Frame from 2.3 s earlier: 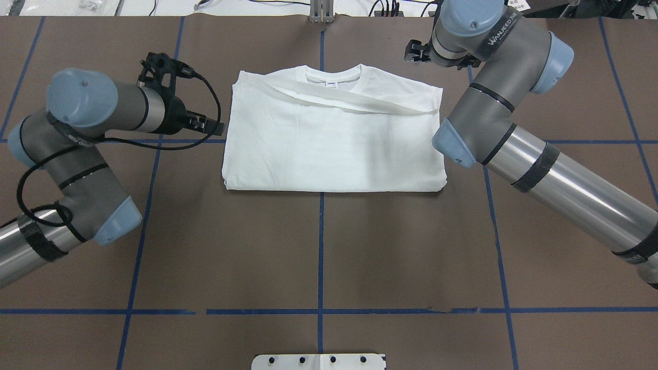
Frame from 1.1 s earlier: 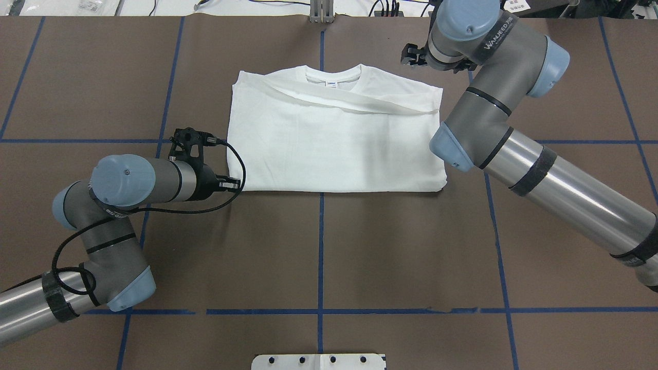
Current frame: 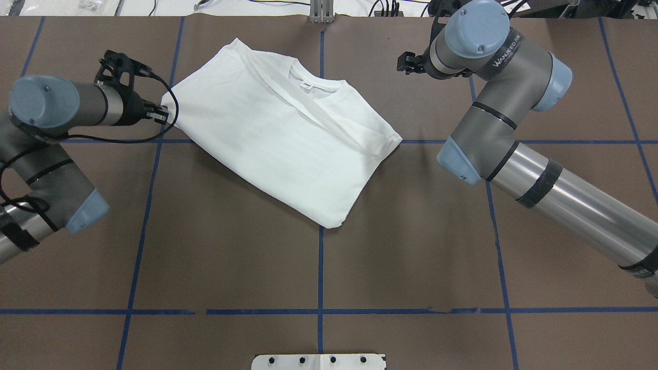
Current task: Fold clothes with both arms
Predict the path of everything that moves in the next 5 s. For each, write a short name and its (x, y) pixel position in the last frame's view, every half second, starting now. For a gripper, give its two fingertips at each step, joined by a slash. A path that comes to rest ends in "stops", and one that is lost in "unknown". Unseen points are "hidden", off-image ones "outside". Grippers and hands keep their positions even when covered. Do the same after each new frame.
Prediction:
white T-shirt: (287, 132) (269, 120) (261, 115) (261, 115) (261, 115) (261, 115) (261, 115) (261, 115) (261, 115) (263, 116) (270, 121)
robot's left gripper: (166, 110)/(167, 110) (159, 65)/(160, 66) (158, 53)/(167, 56) (138, 58)/(170, 69) (131, 65)/(162, 76) (129, 67)/(161, 77) stops
robot's right gripper: (408, 71)/(446, 74) (404, 72)/(442, 75) (379, 76)/(416, 83) (333, 95)/(366, 107) (325, 118)/(353, 127) (330, 134)/(357, 141) (334, 140)/(359, 145) (337, 143)/(358, 147) (339, 144)/(356, 147) (339, 143)/(355, 146) (345, 142)/(348, 143)

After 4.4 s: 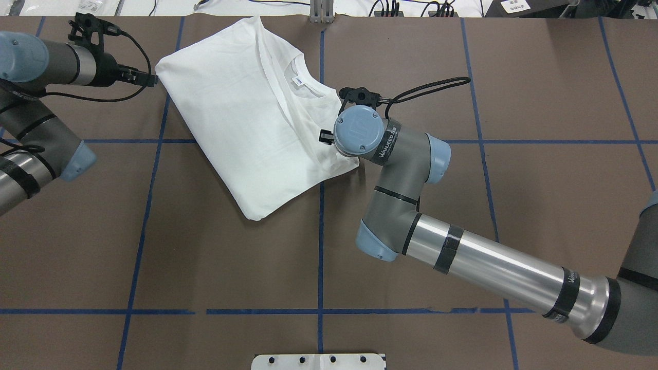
white T-shirt: (261, 115) (268, 120) (276, 124) (286, 139) (300, 168) (302, 172) stops
robot's right gripper: (339, 143)/(356, 147) (343, 142)/(351, 144) (353, 138)/(354, 138) (370, 179)/(371, 179) (358, 235)/(359, 235) (347, 233)/(365, 235) (325, 178)/(363, 181) (312, 166)/(348, 167) (321, 177)/(356, 174) stops

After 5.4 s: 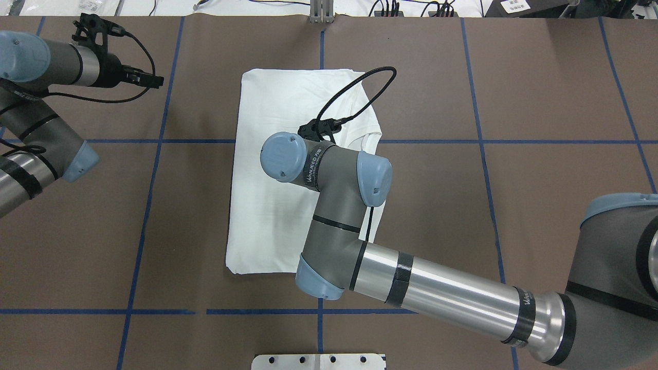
robot's left gripper: (132, 71)/(162, 81) (133, 71)/(163, 82) (133, 74)/(163, 85) (144, 95)/(173, 104) (177, 182)/(204, 187) (212, 244)/(240, 243) (225, 256)/(246, 254) (231, 262)/(250, 261) (242, 255)/(243, 255) stops
robot's right gripper: (332, 184)/(366, 177) (376, 189)/(411, 177) (399, 188)/(436, 175) (374, 192)/(416, 186) (380, 209)/(421, 212) (381, 217)/(421, 222) (380, 217)/(420, 222) (380, 218)/(420, 223) (377, 223)/(417, 230) (360, 240)/(396, 258) (353, 252)/(383, 272)

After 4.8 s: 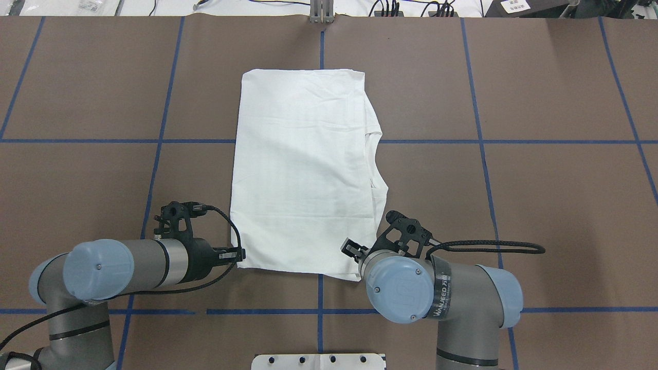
white T-shirt: (306, 173) (306, 173) (306, 173) (306, 173) (307, 173) (308, 180) (303, 208) (301, 213) (302, 196) (303, 190) (301, 186)
robot's left gripper: (244, 253)/(245, 253) (244, 253)/(245, 253) (244, 253)/(245, 253) (243, 252)/(244, 252) (244, 253)/(245, 252) (249, 256)/(250, 256) (241, 269)/(242, 269) (242, 257)/(243, 257) (239, 191)/(240, 191) (236, 152)/(237, 152) (237, 148)/(238, 148)
robot's right gripper: (355, 249)/(387, 269) (347, 259)/(377, 280) (337, 269)/(367, 289) (335, 269)/(358, 285) (350, 265)/(351, 266) (361, 265)/(362, 266) (369, 294)/(370, 295) (370, 273)/(371, 274) (359, 209)/(360, 210) (345, 163)/(346, 164) (337, 148)/(338, 148)

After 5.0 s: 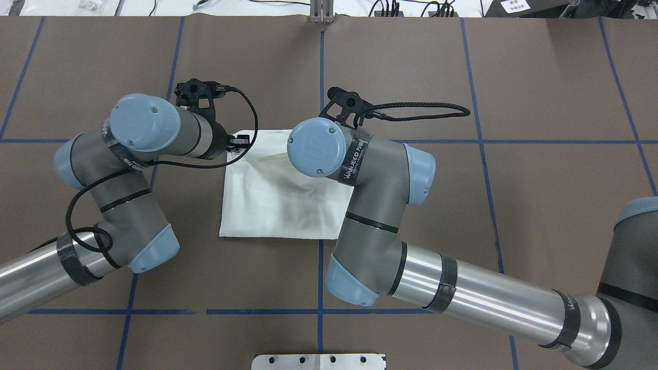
robot's left gripper: (237, 147)/(238, 147) (240, 148)/(241, 148) (233, 138)/(250, 140) (201, 121)/(234, 129) (199, 119)/(232, 128) (198, 119)/(231, 128) stops
robot's right gripper: (337, 148)/(338, 148) (337, 148)/(338, 149) (321, 141)/(337, 148) (302, 152)/(336, 166) (309, 132)/(341, 145) (320, 129)/(345, 140) (328, 132)/(339, 137) (344, 124)/(344, 124) (352, 121)/(352, 121) (331, 124)/(347, 131) (324, 133)/(347, 145)

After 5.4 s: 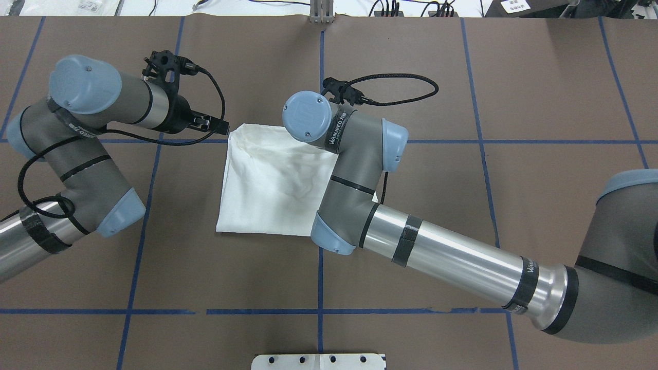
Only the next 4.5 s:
robot's left gripper: (194, 122)/(227, 130) (194, 122)/(227, 130) (191, 123)/(224, 132) (197, 131)/(230, 137) (221, 133)/(255, 136) (236, 133)/(270, 136) (213, 102)/(247, 105) (179, 79)/(216, 87) (75, 55)/(117, 76) outside
robot's right gripper: (330, 137)/(342, 143) (336, 138)/(337, 138) (353, 127)/(353, 128) (351, 120)/(361, 124) (348, 104)/(382, 112) (356, 106)/(392, 113) (357, 107)/(393, 114) (377, 100)/(415, 106) (498, 88)/(541, 84) outside

